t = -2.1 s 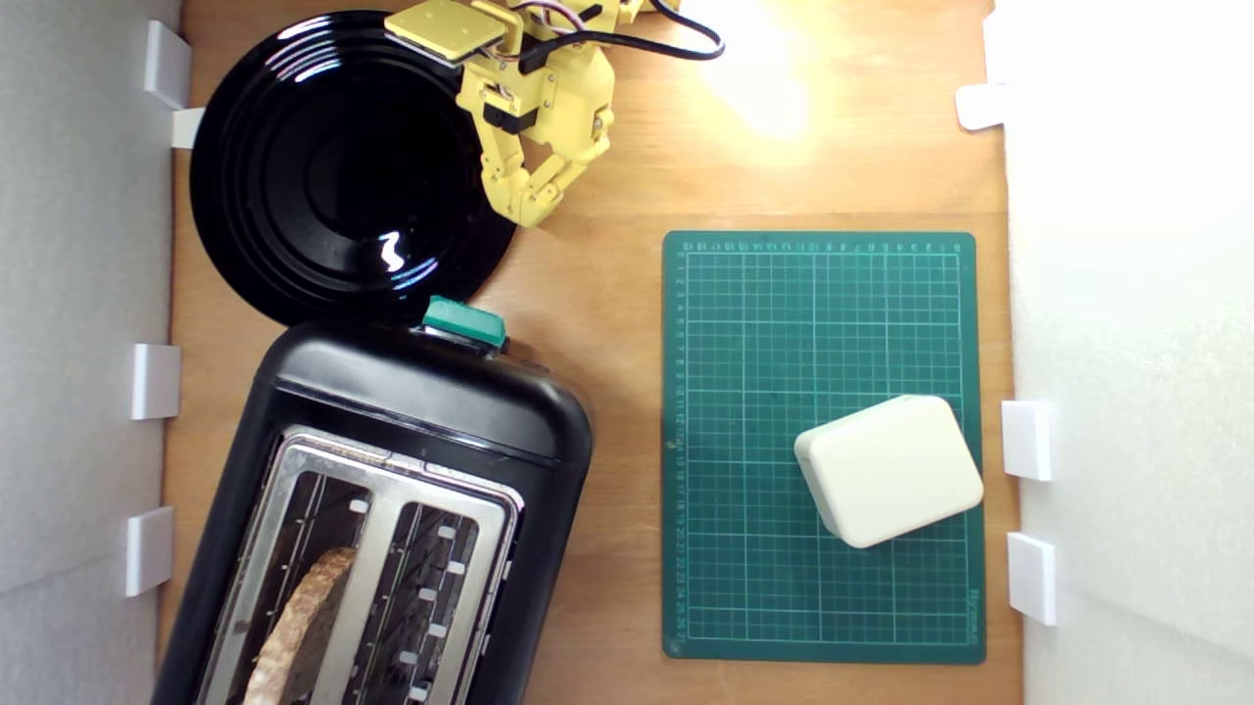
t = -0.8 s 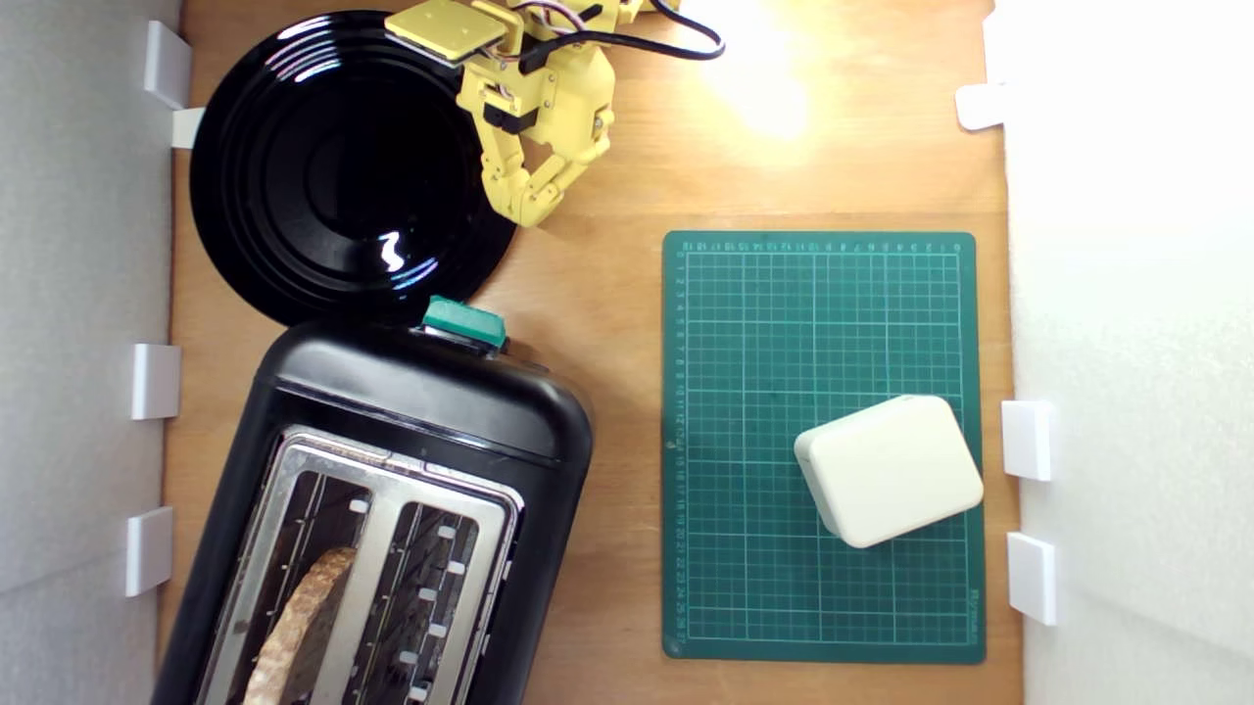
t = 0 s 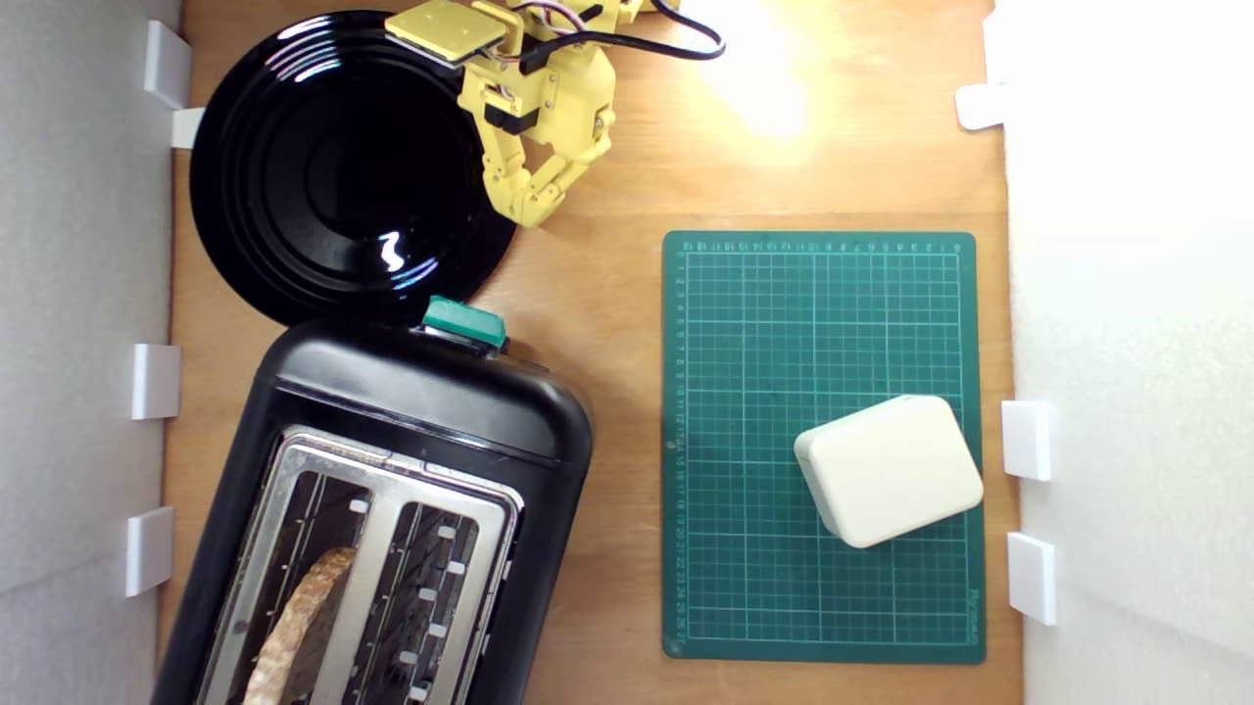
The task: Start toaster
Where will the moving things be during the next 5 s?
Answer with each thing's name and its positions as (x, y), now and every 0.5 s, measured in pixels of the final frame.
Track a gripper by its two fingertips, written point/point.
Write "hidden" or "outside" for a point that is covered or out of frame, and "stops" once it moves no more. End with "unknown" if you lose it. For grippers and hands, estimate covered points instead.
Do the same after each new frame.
yellow gripper: (519, 221)/(529, 225) (519, 221)/(529, 225) (516, 218)/(526, 222) (497, 212)/(509, 218) (465, 255)/(478, 262) (433, 298)/(448, 305) (422, 324)/(438, 332) (442, 327)/(459, 335) (452, 328)/(469, 336) stops

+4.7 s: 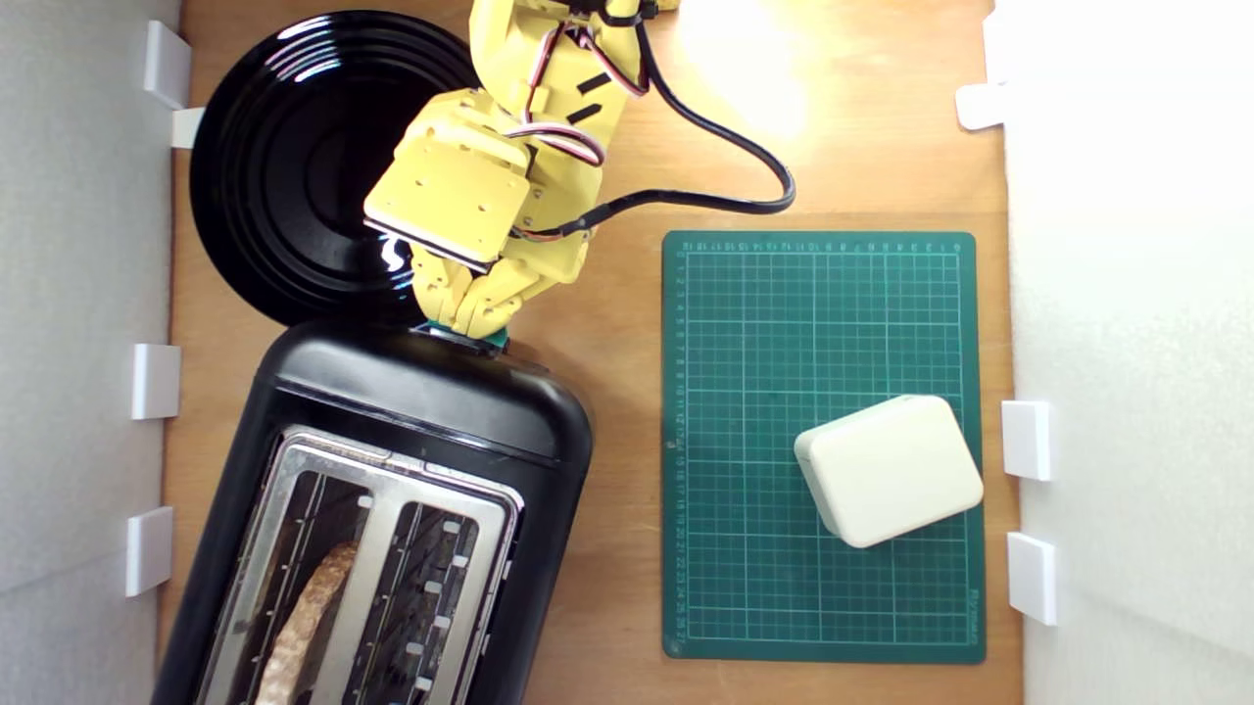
slice of bread: (302, 625) (304, 625) (309, 625) (313, 625) (321, 621) (327, 619) stops

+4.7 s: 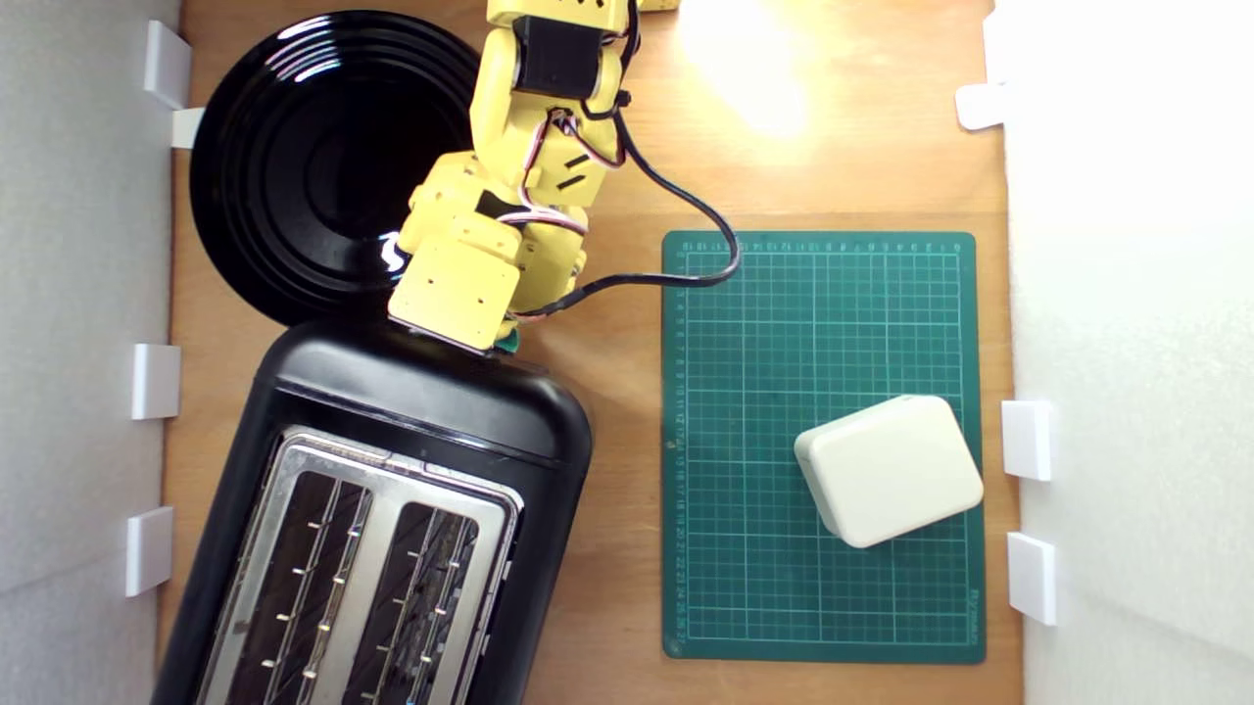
yellow gripper: (464, 329)/(480, 335) (464, 306)/(479, 312) (463, 283)/(479, 289) (465, 262)/(480, 268) (475, 252)/(489, 256) (486, 241)/(498, 245) (517, 221)/(529, 225) (527, 223)/(539, 227) stops

